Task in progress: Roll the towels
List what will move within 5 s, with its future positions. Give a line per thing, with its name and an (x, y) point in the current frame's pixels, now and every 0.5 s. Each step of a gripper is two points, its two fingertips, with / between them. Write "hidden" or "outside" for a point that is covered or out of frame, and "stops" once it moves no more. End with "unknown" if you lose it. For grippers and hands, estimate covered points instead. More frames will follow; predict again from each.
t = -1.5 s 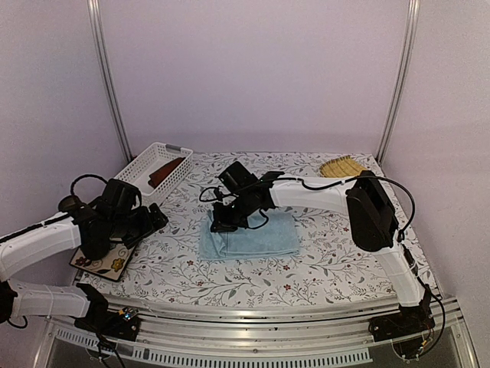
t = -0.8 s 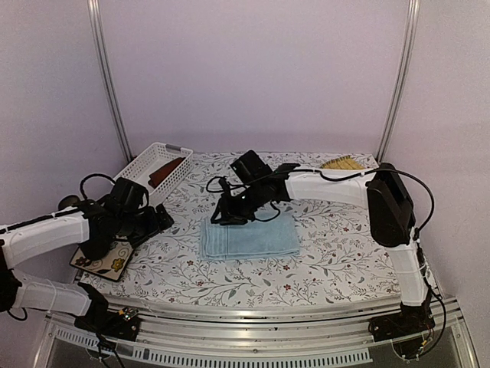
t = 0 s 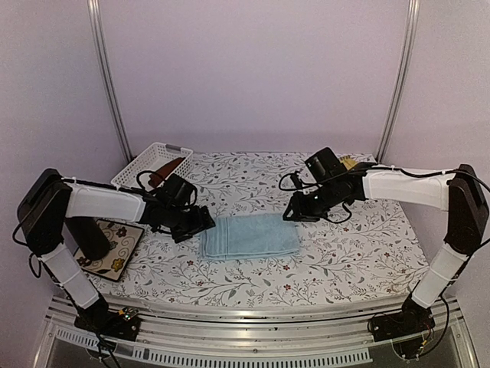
light blue towel: (250, 236) (250, 236) (250, 236) (250, 236) (250, 236) (250, 236) (247, 235) (245, 223) stops
robot's left gripper: (192, 235)/(214, 225) (202, 217)/(219, 209) (218, 229)/(228, 224) (211, 238)/(223, 234) (209, 224)/(227, 216) (198, 211)/(220, 199) (192, 214)/(214, 202) (187, 218)/(209, 206) (198, 226)/(212, 219) (205, 229)/(212, 226) (213, 239)/(214, 239)
robot's right gripper: (284, 218)/(292, 219) (289, 232)/(293, 232) (290, 241)/(294, 242) (292, 245)/(296, 246) (292, 232)/(299, 232) (287, 263)/(295, 262) (277, 255)/(284, 255) (283, 215)/(291, 215) (298, 214)/(305, 213) (311, 204)/(319, 203) (308, 209)/(316, 208)

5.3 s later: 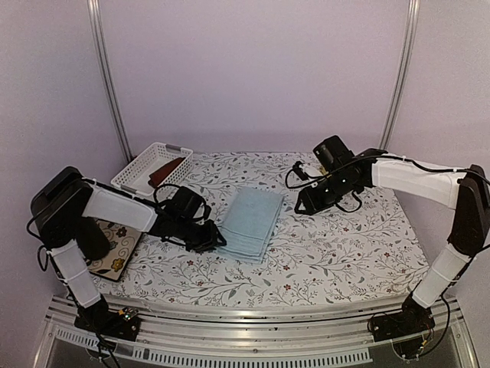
light blue towel: (250, 225) (252, 231) (248, 238) (247, 239) (247, 239) (247, 239) (245, 239) (245, 241) (246, 243) stops
robot's left gripper: (218, 247)/(226, 244) (230, 261)/(241, 257) (221, 269)/(238, 264) (207, 262)/(231, 255) (185, 241)/(209, 232) (179, 240)/(203, 231) (177, 233)/(200, 226) (181, 223)/(203, 227) (195, 223)/(214, 241) (214, 229)/(225, 256) (230, 254)/(234, 285)
robot's right gripper: (295, 212)/(305, 208) (262, 242)/(268, 228) (276, 276)/(277, 259) (270, 281)/(268, 261) (270, 284)/(267, 266) (264, 278)/(263, 268) (257, 274)/(257, 271) (261, 277)/(261, 275) (262, 271)/(262, 270) (264, 277)/(264, 277) (266, 274)/(266, 273)

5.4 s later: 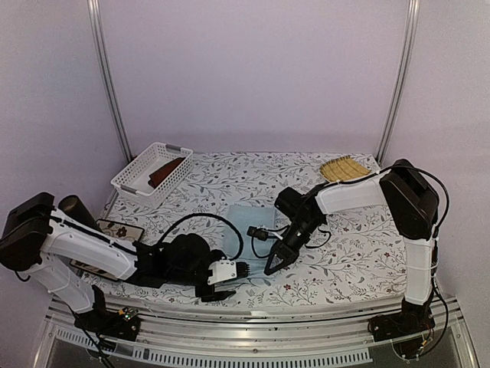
robot's left gripper: (232, 265)/(234, 293) (233, 273)/(234, 283) (237, 281)/(237, 283) (240, 284)/(240, 286) (240, 282)/(240, 284) (238, 274)/(238, 275) (237, 274)/(238, 275) (235, 272)/(235, 273) stops
robot's right gripper: (267, 273)/(267, 272) (268, 271)/(268, 271) (269, 271)/(269, 270) (278, 250)/(282, 244) (297, 251)/(299, 240) (287, 264)/(287, 248) (274, 274)/(272, 267) (267, 275)/(267, 274) (269, 270)/(269, 269) (271, 277)/(269, 268) (260, 278)/(257, 266)

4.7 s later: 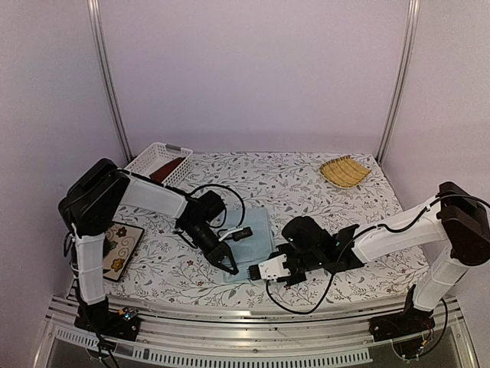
light blue towel: (250, 246) (249, 246) (248, 245) (247, 244) (246, 243) (245, 245) (243, 249) (242, 252) stops
robot's left gripper: (234, 272)/(235, 272) (234, 271)/(235, 271) (234, 271)/(234, 271) (233, 269)/(233, 269) (229, 261)/(235, 264) (215, 242)/(227, 252) (197, 222)/(209, 242) (196, 231)/(207, 259) (204, 249)/(207, 277) (214, 273)/(212, 300) (218, 266)/(218, 293)
robot's right gripper: (267, 276)/(265, 265) (259, 281)/(256, 269) (256, 275)/(254, 264) (253, 268)/(253, 266) (251, 269)/(250, 268) (252, 274)/(252, 272) (245, 272)/(245, 270) (246, 282)/(245, 281) stops

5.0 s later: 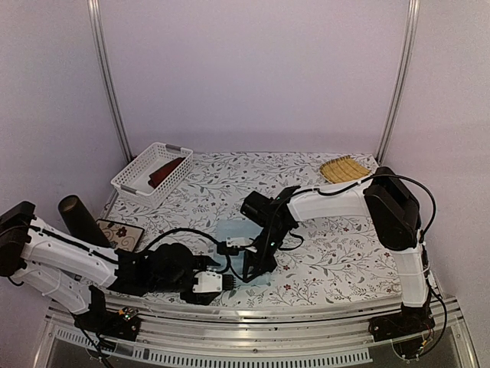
light blue towel: (242, 253) (242, 253) (243, 253) (243, 255) (242, 253) (241, 247) stops
robot's left gripper: (219, 266)/(219, 293) (223, 271)/(223, 292) (225, 281)/(225, 287) (228, 284)/(227, 288) (227, 278)/(227, 280) (227, 268)/(227, 270) (228, 264)/(229, 265) (228, 264)/(229, 265) (228, 264)/(229, 265) (227, 260)/(229, 264) (213, 247)/(220, 261)
robot's right gripper: (245, 280)/(245, 279) (245, 280)/(245, 279) (246, 281)/(246, 277) (256, 263)/(255, 250) (279, 252)/(280, 237) (266, 261)/(265, 244) (254, 273)/(251, 256) (251, 274)/(250, 258) (248, 266)/(248, 262) (247, 264)/(247, 262) (244, 267)/(243, 265)

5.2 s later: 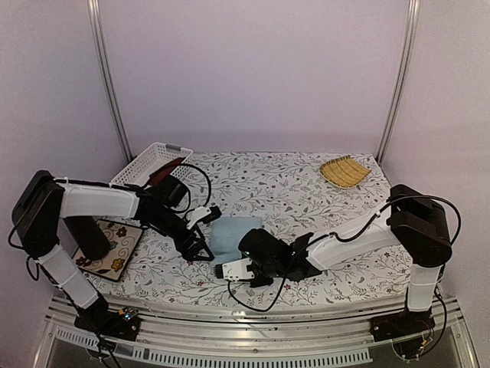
light blue towel: (237, 245) (230, 257) (229, 259) (229, 259) (229, 259) (229, 259) (228, 259) (228, 258) (230, 255) (233, 250) (234, 248)
robot's left gripper: (204, 241)/(212, 259) (188, 226)/(198, 253) (193, 240)/(198, 272) (196, 248)/(199, 279) (201, 261)/(201, 289) (205, 269)/(204, 296) (208, 279)/(208, 289) (210, 282)/(210, 287) (210, 269)/(210, 274) (212, 267)/(211, 271) (219, 254)/(219, 257)
robot's right gripper: (241, 269)/(241, 267) (235, 279)/(235, 277) (234, 281)/(234, 279) (235, 277)/(235, 276) (234, 276)/(234, 275) (234, 276)/(234, 275) (234, 277)/(234, 274) (247, 269)/(246, 260) (260, 254)/(258, 243) (259, 252)/(256, 239) (256, 251)/(254, 238)

